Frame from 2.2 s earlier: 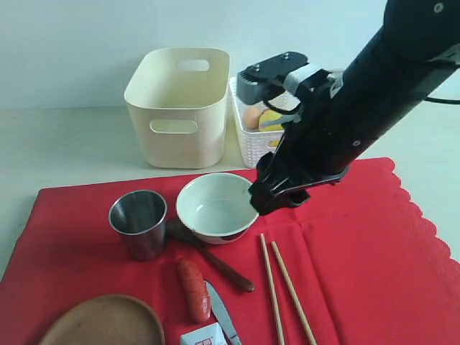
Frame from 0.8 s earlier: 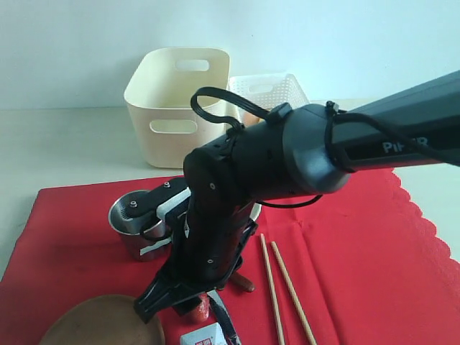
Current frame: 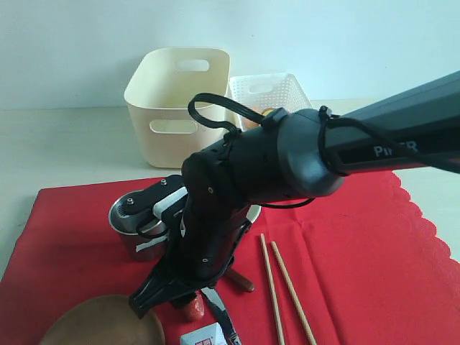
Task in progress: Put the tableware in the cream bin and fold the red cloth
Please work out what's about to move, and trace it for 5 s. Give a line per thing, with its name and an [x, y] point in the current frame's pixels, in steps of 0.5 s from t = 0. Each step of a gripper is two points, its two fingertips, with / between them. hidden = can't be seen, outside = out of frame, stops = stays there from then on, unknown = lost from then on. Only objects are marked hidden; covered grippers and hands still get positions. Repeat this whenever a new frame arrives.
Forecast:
red sausage: [190, 288] [192, 287] [187, 274] [209, 202] [238, 115] [278, 87] [272, 92] [273, 111] [270, 126] [260, 133] [257, 134]
robot's right gripper: [169, 303]/[196, 281] [171, 304]/[192, 287] [169, 301]/[191, 283] [151, 216]/[176, 199] [218, 126]/[241, 112] [276, 90]/[296, 84] [262, 100]/[279, 93] [268, 121]/[284, 113] [266, 119]/[297, 106] [283, 114]/[319, 100] [285, 133]/[327, 122]

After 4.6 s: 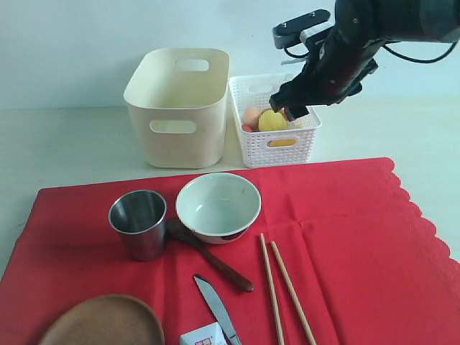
blue and white milk carton: [204, 339] hidden hidden hidden hidden hidden hidden [236, 257] [309, 112] [293, 58] [275, 95]
robot's right gripper: [287, 115]/[324, 101] [269, 156]/[310, 140] [203, 307]/[239, 265] outside/[217, 323] outside outside outside [187, 307]/[228, 268] [277, 117]/[315, 105] [270, 57]/[301, 47] [257, 95]/[282, 83]

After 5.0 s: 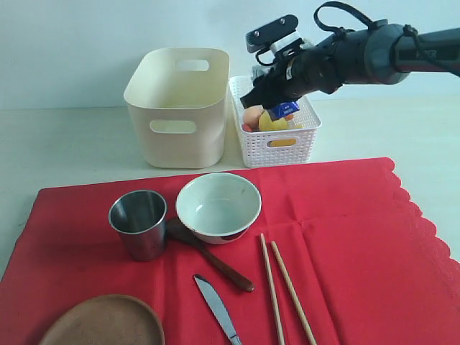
blue and white milk carton: [275, 95] [281, 116] [280, 119] stops
white bowl: [218, 208] [218, 208] [218, 208] [218, 208] [218, 208] [218, 208] [218, 208] [218, 208] [218, 208] [221, 207] [225, 159]
robot's right gripper: [257, 95]/[282, 83] [262, 117]/[289, 104] [285, 84]/[322, 64] [341, 92]/[383, 70] [356, 203]/[401, 187] [300, 283]/[336, 256] [281, 282]/[316, 254] [241, 217]/[278, 197] [239, 204]/[273, 190] [245, 201]/[253, 197] [250, 144]/[253, 143]

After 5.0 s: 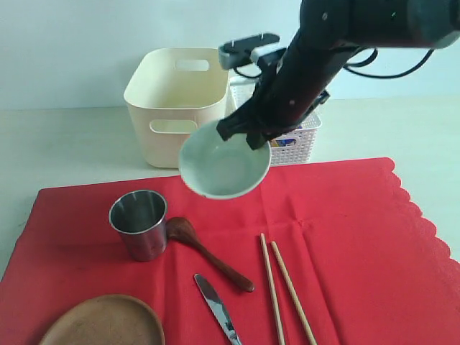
white bowl: [225, 159] [190, 40] [180, 37] [183, 64] [185, 72] [181, 105] [178, 125] stops
robot's right gripper: [250, 144]/[253, 143] [226, 31]/[229, 31] [209, 24]/[212, 23] [207, 49]/[210, 48] [209, 49]/[211, 47] [202, 59]/[220, 48] outside [303, 56]/[322, 48] [307, 217]/[323, 208] [278, 297]/[316, 268] [271, 327]/[313, 300]

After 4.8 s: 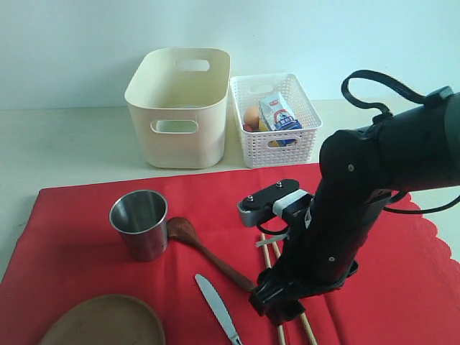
wooden chopstick: [273, 291] [273, 291] [273, 291] [281, 292] [272, 293] [269, 277] [250, 197] [223, 127] [187, 69] [167, 41] [179, 63]
wooden chopstick: [295, 295] [295, 295] [295, 295] [289, 295] [280, 296] [278, 282] [264, 211] [236, 144] [194, 80] [171, 47] [184, 66]
robot's right gripper: [271, 320]/[311, 291] [266, 330]/[309, 305] [260, 334]/[302, 306] [278, 326]/[301, 312] [282, 324]/[297, 316] [286, 326]/[296, 319] [265, 255]/[276, 248] [221, 77]/[233, 72] outside [150, 23]/[160, 18] [181, 70]/[192, 65]

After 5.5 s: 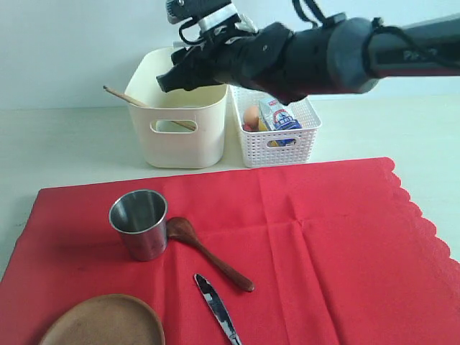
steel cup: [139, 224] [139, 224] [139, 224] [139, 224] [139, 224] [139, 224] [139, 224] [142, 219] [143, 183] [129, 115] [129, 78]
robot's right gripper: [176, 66]/[209, 50] [155, 98]/[187, 77] [165, 133]/[198, 115] [145, 141]/[182, 130] [144, 162]/[175, 146] [156, 164]/[185, 144] [143, 193]/[170, 174] [158, 212]/[170, 198] [151, 161]/[152, 160] [139, 99]/[141, 98] [147, 50]/[149, 49]

